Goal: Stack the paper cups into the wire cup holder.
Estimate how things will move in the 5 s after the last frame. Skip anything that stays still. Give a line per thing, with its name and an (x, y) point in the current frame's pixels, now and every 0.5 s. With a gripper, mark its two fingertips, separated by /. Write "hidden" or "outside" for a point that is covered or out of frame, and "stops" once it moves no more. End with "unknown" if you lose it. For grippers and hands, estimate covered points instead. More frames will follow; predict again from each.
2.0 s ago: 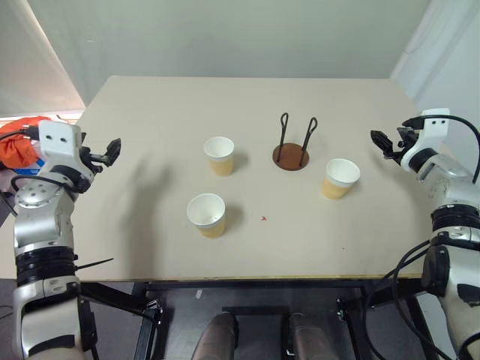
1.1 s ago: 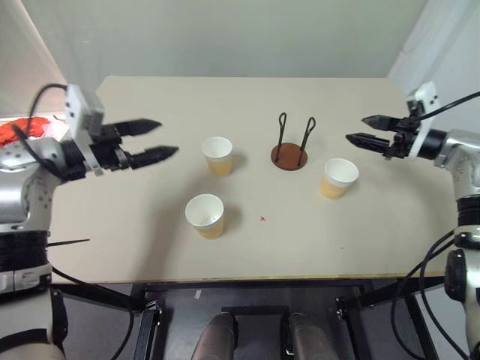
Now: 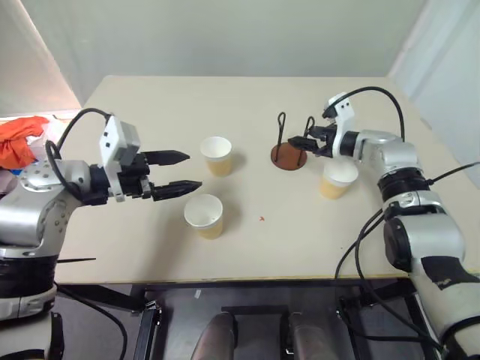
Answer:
wire cup holder with wooden base: (293, 146) (287, 146) (278, 165) (263, 203) (262, 214) stops
tan and white paper cup: (339, 178) (339, 178) (339, 178) hidden (339, 178) (337, 178) (336, 178) (304, 152) (271, 168) (268, 193) (266, 186)
left gripper: (191, 157)/(203, 184) (190, 156)/(203, 182) (189, 160)/(197, 191) (203, 185)/(203, 220) (203, 182)/(205, 216) (206, 175)/(207, 211) (202, 176)/(203, 213) (200, 177)/(202, 213) (199, 178)/(202, 214) (198, 181)/(199, 218) (193, 190)/(191, 227)
right gripper: (304, 131)/(287, 140) (297, 133)/(292, 137) (296, 149)/(291, 154) (277, 190)/(275, 195) (299, 198)/(297, 228) (327, 170)/(329, 202) (333, 175)/(332, 194) (316, 151)/(306, 168) (288, 168)/(278, 186) (273, 173)/(279, 205) (265, 163)/(278, 211)

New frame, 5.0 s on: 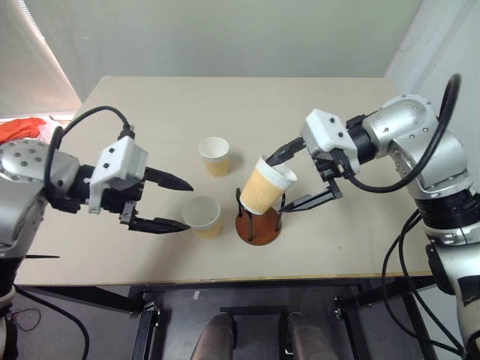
tan and white paper cup: (266, 186) (267, 186) (267, 186) (268, 181) (268, 165) (269, 178) (266, 196) (263, 210) (266, 210) (272, 211) (275, 210)
tan and white paper cup: (205, 216) (205, 216) (205, 216) (205, 216) (205, 216) (205, 216) (205, 216) (201, 214) (212, 193) (241, 148) (268, 173)
tan and white paper cup: (217, 156) (217, 156) (217, 156) (217, 156) (217, 156) (217, 156) (217, 156) (217, 156) (219, 156) (225, 156) (227, 155)
left gripper: (193, 190)/(191, 227) (195, 190)/(193, 227) (198, 189)/(195, 225) (198, 189)/(195, 226) (197, 189)/(195, 226) (197, 191)/(194, 227) (200, 200)/(192, 233) (203, 209)/(191, 240) (207, 195)/(210, 213) (223, 149)/(236, 173) (255, 171)/(259, 193)
right gripper: (265, 163)/(278, 211) (257, 155)/(276, 205) (271, 156)/(282, 200) (279, 169)/(276, 190) (283, 168)/(277, 179) (280, 178)/(277, 190) (268, 161)/(264, 186) (259, 148)/(254, 182) (289, 152)/(282, 186) (356, 168)/(348, 202) (367, 175)/(350, 210)

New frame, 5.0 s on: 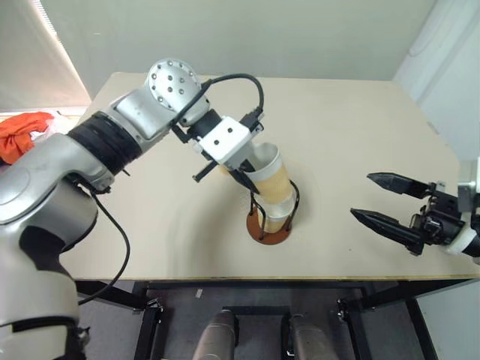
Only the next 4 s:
wire cup holder with wooden base: (270, 215) (275, 217) (276, 217) (278, 218) (279, 219) (279, 219) (279, 219) (279, 219) (271, 219)
tan and white paper cup: (275, 210) (277, 212) (279, 213) (282, 214) (283, 214) (283, 214) (283, 214) (283, 214) (274, 214)
tan and white paper cup: (268, 173) (275, 192) (280, 203) (283, 207) (285, 210) (285, 210) (285, 210) (285, 210) (275, 211)
tan and white paper cup: (227, 155) hidden hidden hidden (232, 154) (275, 140) (283, 169) (287, 202) (275, 206)
left gripper: (255, 171)/(259, 193) (271, 182)/(253, 205) (262, 176)/(246, 195) (245, 165)/(239, 181) (231, 155)/(233, 167) (264, 143)/(269, 160) (270, 171)/(273, 189) (277, 189)/(263, 205) (265, 145)/(247, 173)
right gripper: (367, 175)/(350, 210) (376, 172)/(355, 204) (371, 169)/(349, 200) (363, 167)/(341, 197) (360, 166)/(337, 194) (373, 175)/(350, 202) (381, 182)/(358, 209) (383, 184)/(359, 210) (366, 173)/(347, 201)

